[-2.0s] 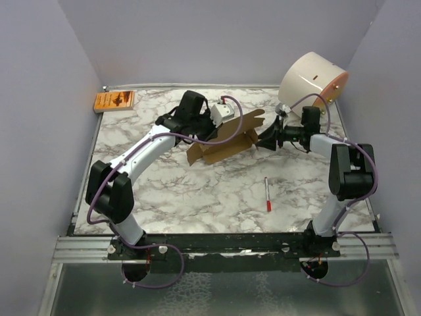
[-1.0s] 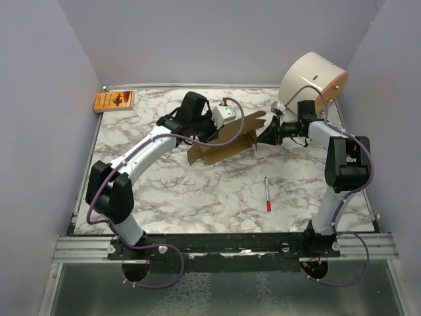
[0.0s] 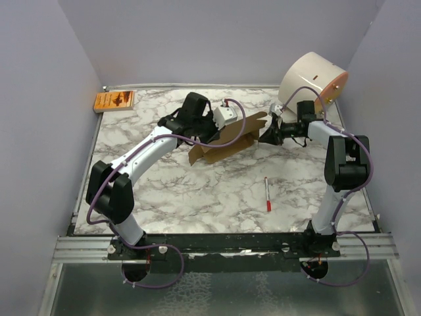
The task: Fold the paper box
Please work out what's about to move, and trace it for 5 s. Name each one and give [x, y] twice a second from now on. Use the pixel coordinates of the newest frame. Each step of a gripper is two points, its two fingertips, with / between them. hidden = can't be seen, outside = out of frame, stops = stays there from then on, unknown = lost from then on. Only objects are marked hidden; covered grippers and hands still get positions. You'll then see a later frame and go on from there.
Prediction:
brown cardboard box: [228, 139] [228, 139] [229, 139] [229, 139] [228, 137] [225, 133] [223, 131] [222, 133] [223, 134] stops
robot's left gripper: [219, 138]/[219, 138] [219, 138]/[219, 138] [219, 138]/[219, 138] [219, 138]/[219, 138] [220, 138]/[220, 138] [217, 131]/[217, 131] [213, 128]/[213, 128] [214, 130]/[214, 130] [215, 133]/[215, 133] [217, 134]/[217, 134] [217, 137]/[217, 137]
robot's right gripper: [259, 140]/[260, 139] [261, 137]/[262, 135] [265, 139]/[267, 134] [264, 138]/[266, 134] [264, 134]/[265, 133] [258, 135]/[259, 134] [253, 130]/[254, 129] [251, 134]/[253, 132] [251, 135]/[254, 129] [262, 136]/[264, 127] [270, 115]/[271, 113]

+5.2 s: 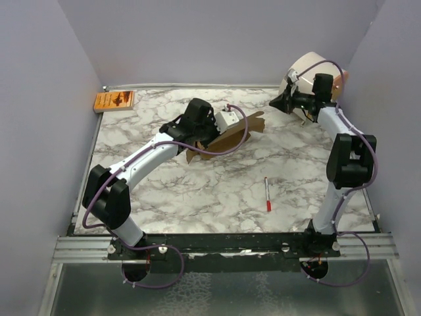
robot's right gripper: [269, 104]/[269, 103] [257, 118]/[257, 117] [252, 131]/[253, 129] [252, 139]/[253, 133] [249, 136]/[250, 129] [249, 137]/[249, 130] [247, 139]/[249, 132] [244, 139]/[246, 131] [242, 139]/[244, 131] [241, 140]/[244, 131] [242, 136]/[243, 133]

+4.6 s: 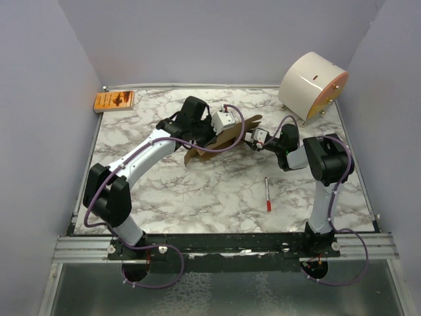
brown cardboard box: [221, 140] [221, 138] [219, 136] [215, 134] [214, 131] [213, 130] [214, 129] [218, 132] [225, 138] [230, 149] [230, 153]
robot's left gripper: [216, 142]/[216, 142] [216, 143]/[216, 143] [212, 139]/[212, 139] [208, 136]/[208, 136] [206, 133]/[206, 133] [205, 131]/[205, 131] [204, 131]/[204, 131] [206, 128]/[206, 128] [209, 134]/[209, 134] [210, 144]/[210, 144] [211, 147]/[211, 147]
robot's right gripper: [241, 139]/[243, 131] [242, 137]/[243, 133] [240, 136]/[242, 129] [236, 134]/[238, 126] [234, 130]/[236, 125] [234, 128]/[235, 125] [234, 128]/[235, 126] [236, 124]/[236, 123] [245, 132]/[245, 130] [251, 141]/[251, 140] [251, 145]/[251, 143]

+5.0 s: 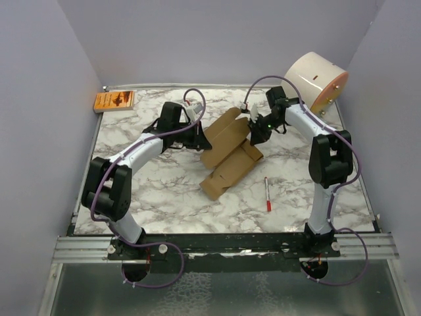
brown cardboard box: [230, 153] [232, 157] [232, 157] [235, 156] [238, 155] [240, 155] [239, 155] [236, 151] stops
robot's left gripper: [211, 147]/[211, 147] [212, 148]/[212, 148] [213, 149]/[213, 149] [220, 148]/[220, 148] [220, 148]/[220, 148] [221, 148]/[221, 148] [222, 148]/[222, 148] [220, 145]/[220, 145] [218, 143]/[218, 143] [216, 144]/[216, 144] [222, 147]/[222, 147]
robot's right gripper: [250, 145]/[251, 144] [250, 152]/[251, 149] [252, 158]/[253, 155] [256, 155]/[259, 150] [258, 151]/[258, 149] [257, 152]/[260, 147] [259, 149]/[261, 146] [254, 150]/[260, 139] [262, 148]/[265, 140] [269, 160]/[270, 160] [259, 153]/[260, 153]

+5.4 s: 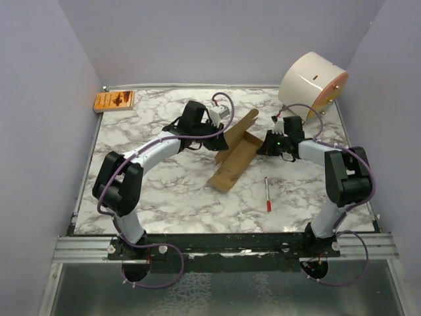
brown cardboard box: [236, 151] [236, 151] [237, 150] [235, 146] [234, 144] [233, 143] [234, 145] [236, 151] stops
robot's left gripper: [228, 148]/[228, 148] [226, 143]/[226, 143] [225, 143]/[225, 143] [224, 140]/[224, 140] [224, 136]/[224, 136] [221, 132]/[221, 132] [221, 136]/[221, 136] [224, 141]/[224, 141] [226, 143]/[226, 143] [226, 143]/[226, 143] [217, 132]/[221, 142]
robot's right gripper: [258, 153]/[259, 153] [266, 147]/[267, 147] [259, 145]/[268, 132] [257, 152]/[262, 137] [266, 134]/[272, 112] [270, 136]/[273, 112] [272, 134]/[273, 111] [264, 144]/[262, 123] [263, 144]/[262, 127] [262, 136]/[262, 134] [262, 135]/[262, 134]

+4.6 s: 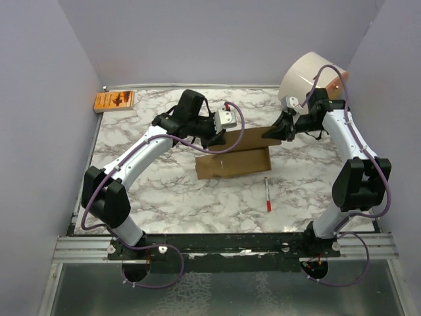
robot's left gripper: [226, 143]/[226, 143] [206, 127]/[214, 140] [181, 150]/[193, 153] [199, 148]/[199, 148] [210, 147]/[210, 147] [215, 151]/[215, 151] [218, 153]/[218, 153] [219, 154]/[219, 154] stops

